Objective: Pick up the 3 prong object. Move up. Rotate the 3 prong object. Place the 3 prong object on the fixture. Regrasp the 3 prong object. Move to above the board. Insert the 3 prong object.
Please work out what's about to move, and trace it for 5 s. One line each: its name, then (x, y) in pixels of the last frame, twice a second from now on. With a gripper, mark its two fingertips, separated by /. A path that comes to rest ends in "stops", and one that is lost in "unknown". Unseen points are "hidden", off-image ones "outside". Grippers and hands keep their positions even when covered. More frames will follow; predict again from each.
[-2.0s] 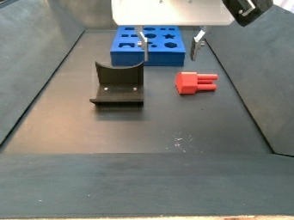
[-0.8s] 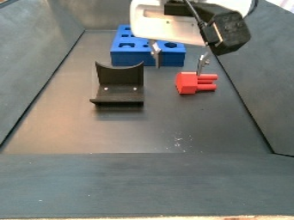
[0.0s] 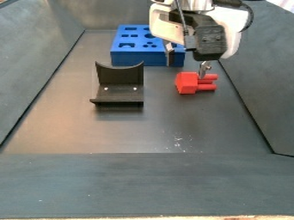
red three-prong object: (194, 83) (194, 83) (194, 83) (194, 83) (194, 82) (193, 82) (193, 81) (193, 79) (196, 69) (201, 64) (207, 76)
gripper: (172, 65)/(199, 76) (177, 70)/(196, 84) (182, 77)/(194, 93) (187, 76)/(197, 92) (185, 79)/(195, 96) (186, 83)/(191, 91) (184, 81)/(188, 89) (185, 81)/(189, 89) (187, 69)/(192, 76) (193, 69)/(199, 76) (197, 80)/(203, 88)

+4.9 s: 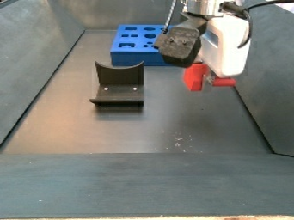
red three-prong object: (207, 76) (209, 78) (209, 79) (207, 79) (205, 79) (203, 81) (201, 88) (199, 97) (197, 102) stops
gripper: (197, 80)/(203, 88) (199, 79)/(200, 88) (201, 79)/(197, 87) (204, 80)/(194, 86) (206, 81)/(192, 85) (207, 83)/(191, 84) (206, 89)/(191, 90) (202, 102)/(188, 103) (212, 96)/(179, 98) (217, 80)/(182, 82) (221, 69)/(186, 74)

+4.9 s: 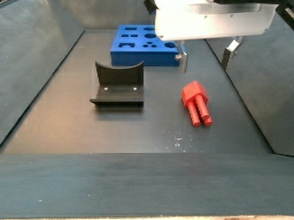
gripper: (221, 68)/(186, 72) (216, 70)/(188, 80) (211, 68)/(194, 83) (205, 67)/(201, 84) (198, 66)/(208, 85) (193, 67)/(214, 84) (188, 69)/(219, 82) (185, 71)/(222, 79) (184, 74)/(222, 76) (184, 76)/(221, 75) (182, 90)/(217, 90)

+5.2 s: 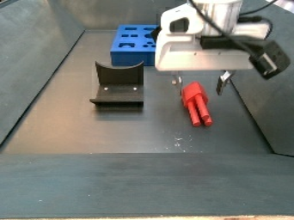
red three-prong object: (197, 102) (197, 102) (197, 102) (197, 102) (197, 102) (197, 102) (197, 102) (197, 102) (197, 102) (198, 98) (202, 83)
gripper: (181, 95)/(215, 95) (179, 103)/(212, 103) (179, 104)/(211, 103) (179, 104)/(211, 103) (179, 104)/(211, 103) (179, 104)/(211, 103) (179, 104)/(211, 103) (179, 104)/(211, 103) (179, 104)/(211, 103) (188, 101)/(203, 100) (191, 85)/(207, 85)

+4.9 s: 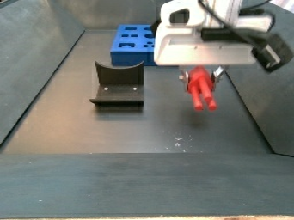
red three-prong object: (201, 86) (205, 71) (213, 46) (210, 23) (192, 8) (172, 2) (156, 6) (140, 17) (131, 27) (124, 37) (119, 48)
gripper: (190, 89)/(206, 88) (193, 74)/(210, 74) (198, 53)/(217, 53) (198, 31)/(218, 31) (176, 13)/(194, 15) (159, 8)/(177, 10) (144, 10)/(162, 12) (128, 20)/(146, 22) (115, 20)/(133, 21) (110, 23)/(127, 24) (112, 53)/(127, 52)

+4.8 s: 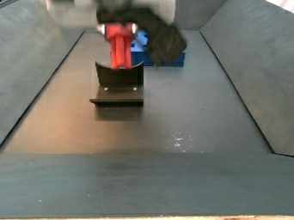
red three-prong object: (119, 43) (119, 55) (119, 67) (119, 77) stops
gripper: (112, 41)/(128, 40) (112, 67)/(127, 67) (112, 73)/(126, 73) (100, 62)/(133, 62) (95, 39)/(132, 38) (96, 8)/(134, 5) (97, 8)/(134, 4) (96, 10)/(135, 5) (96, 10)/(136, 6) (96, 8)/(137, 5) (96, 6)/(138, 4)

